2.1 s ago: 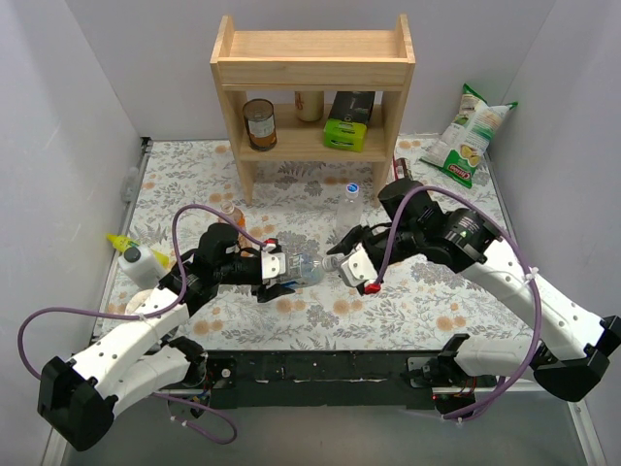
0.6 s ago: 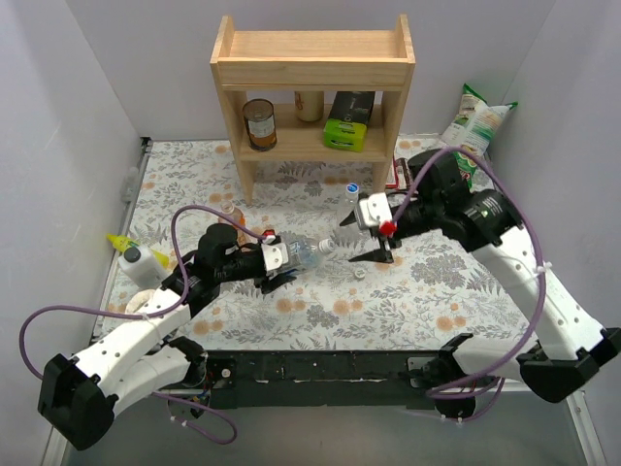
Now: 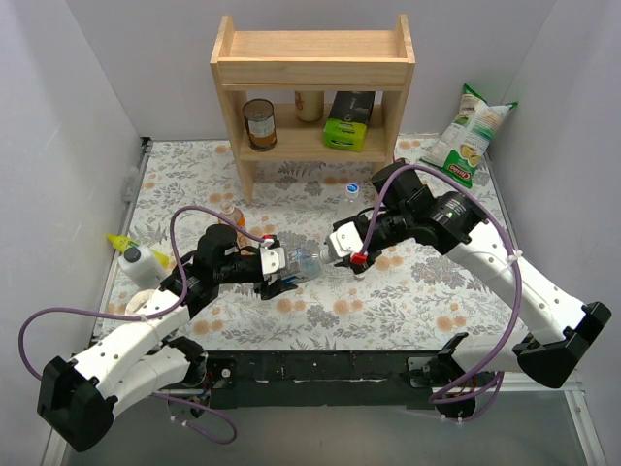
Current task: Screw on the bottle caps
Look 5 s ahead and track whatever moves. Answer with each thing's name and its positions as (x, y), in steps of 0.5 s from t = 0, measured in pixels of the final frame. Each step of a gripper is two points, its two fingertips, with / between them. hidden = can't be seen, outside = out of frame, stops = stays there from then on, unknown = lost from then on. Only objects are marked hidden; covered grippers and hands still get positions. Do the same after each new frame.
clear labelled water bottle: (297, 266) (295, 262) (293, 243) (290, 238) (292, 235) (297, 220) (307, 228) stops
white water bottle cap: (326, 255) (321, 251) (315, 229) (307, 220) (301, 212) hidden hidden hidden (308, 206) hidden hidden
robot's left gripper: (295, 260)/(298, 285) (293, 257)/(297, 282) (284, 237)/(294, 259) (288, 240)/(299, 262) (289, 236)/(301, 256) (269, 228)/(292, 258) (267, 248)/(285, 281) (270, 250)/(286, 285) (255, 190)/(282, 225) (133, 179)/(180, 177) (166, 217)/(206, 222)
robot's right gripper: (334, 263)/(325, 242) (327, 256)/(322, 243) (313, 233)/(313, 222) (305, 230)/(305, 216) (294, 218)/(295, 208) (294, 203)/(295, 192) (301, 216)/(302, 206) (302, 221)/(304, 204) (286, 201)/(291, 171) (227, 223)/(230, 193) (220, 212)/(222, 203)

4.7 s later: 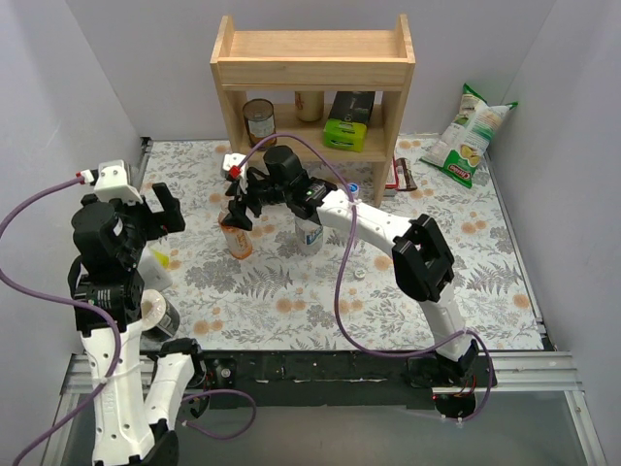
orange drink bottle: (235, 232) (236, 231) (242, 221) (242, 228) (254, 234) (283, 265) (286, 278) (286, 281) (287, 284) stops
robot's left gripper: (134, 205)/(178, 198) (194, 231)/(226, 251) (223, 222)/(245, 249) (247, 228)/(261, 253) (261, 235)/(266, 248) (288, 268)/(294, 282) (290, 276)/(297, 291) (294, 282)/(300, 297) (295, 283)/(300, 298) stops
robot's right gripper: (222, 221)/(227, 194) (224, 206)/(226, 196) (230, 196)/(229, 185) (228, 202)/(226, 191) (240, 215)/(237, 185) (338, 245)/(339, 218) (359, 281)/(358, 266) (359, 283)/(358, 266) (362, 281)/(361, 266) (359, 278)/(358, 269) (336, 250)/(334, 239)

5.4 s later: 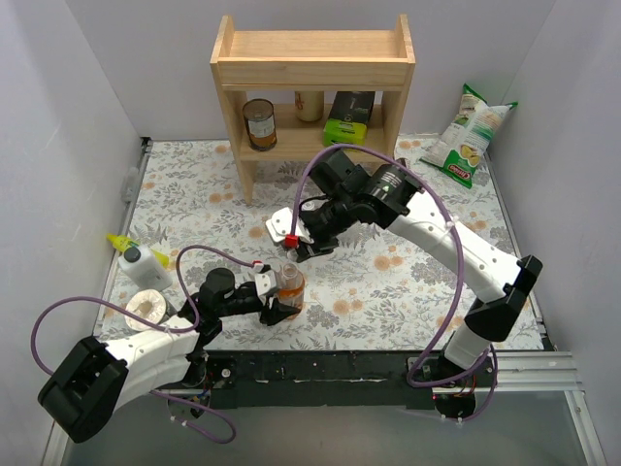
small white bottle cap: (292, 255) hidden hidden hidden hidden hidden hidden hidden hidden hidden (303, 266)
robot's right gripper: (297, 258)/(291, 247) (305, 271)/(298, 261) (300, 274)/(293, 264) (301, 280)/(294, 270) (304, 281)/(298, 271) (302, 279)/(299, 268) (304, 277)/(301, 266) (301, 278)/(300, 266) (299, 272)/(301, 262) (300, 274)/(302, 259) (298, 284)/(300, 251)

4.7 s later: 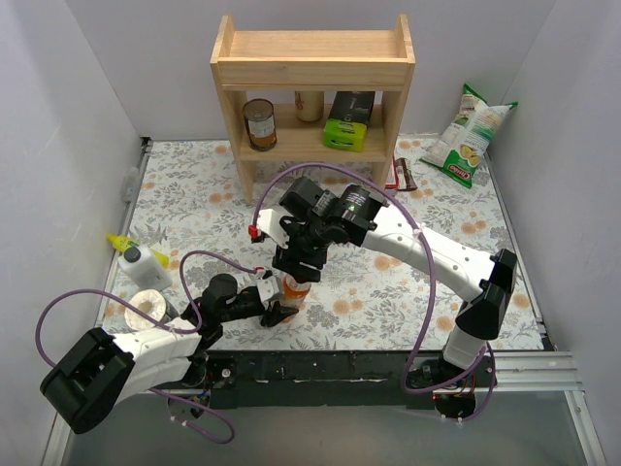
robot's right gripper: (299, 279)/(302, 254) (303, 281)/(301, 247) (307, 286)/(297, 251) (305, 292)/(291, 257) (313, 294)/(299, 259) (324, 299)/(310, 264) (322, 257)/(316, 231) (324, 284)/(307, 263) (316, 288)/(300, 273) (313, 289)/(302, 278) (312, 283)/(304, 274)

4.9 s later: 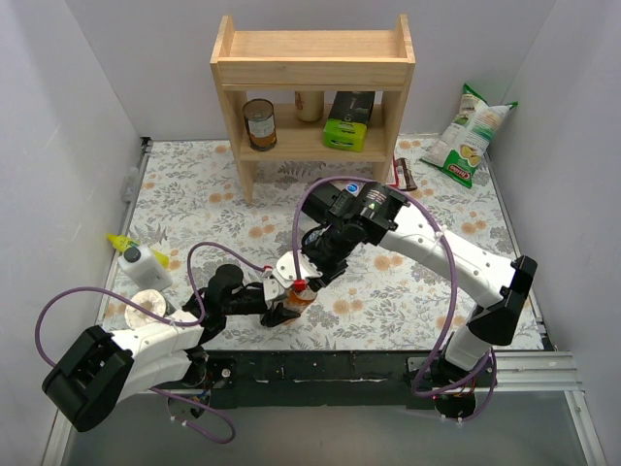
orange drink bottle: (298, 297) (294, 284) (296, 282) (301, 284) (304, 286) (303, 282) (302, 279) (303, 281) (305, 284) (306, 287) (305, 290)
robot's left gripper: (298, 299)/(300, 312) (290, 287)/(296, 299) (289, 285)/(295, 296) (296, 276)/(301, 288) (301, 293)/(302, 307) (301, 295)/(302, 309) (295, 281)/(299, 294) (284, 275)/(291, 286) (295, 281)/(299, 294) (301, 292)/(302, 306) (302, 293)/(302, 307)
robot's right gripper: (313, 287)/(305, 277) (301, 266)/(300, 255) (299, 258)/(301, 250) (303, 267)/(302, 235) (323, 282)/(308, 262) (325, 284)/(313, 272) (313, 271)/(308, 260) (304, 257)/(306, 248) (308, 268)/(303, 232) (324, 279)/(311, 256) (321, 278)/(313, 266)

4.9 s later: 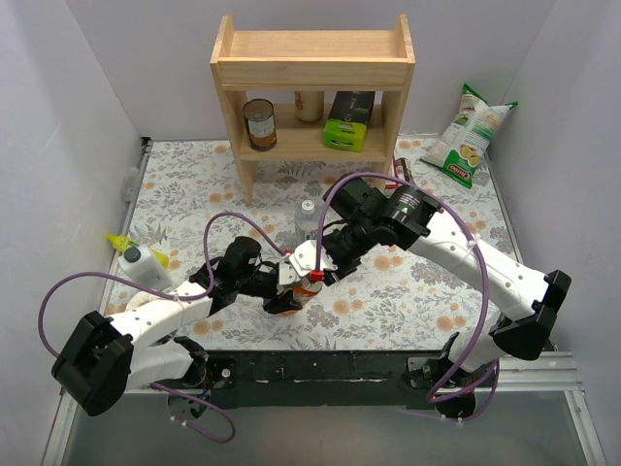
orange drink bottle: (305, 290) (304, 290) (305, 288) (300, 273) (297, 262) (295, 259) (302, 269) (301, 282) stops
robot's left gripper: (302, 293)/(302, 307) (300, 294)/(301, 307) (302, 291)/(303, 305) (292, 274)/(297, 287) (287, 266)/(294, 277) (284, 264)/(292, 275) (297, 277)/(301, 290) (301, 284)/(303, 297) stops
robot's right gripper: (321, 278)/(313, 265) (321, 280)/(313, 267) (320, 279)/(313, 267) (311, 266)/(307, 254) (307, 255)/(307, 243) (303, 251)/(305, 238) (324, 269)/(312, 242) (320, 278)/(308, 260) (320, 277)/(309, 261) (319, 278)/(309, 261) (314, 270)/(308, 257)

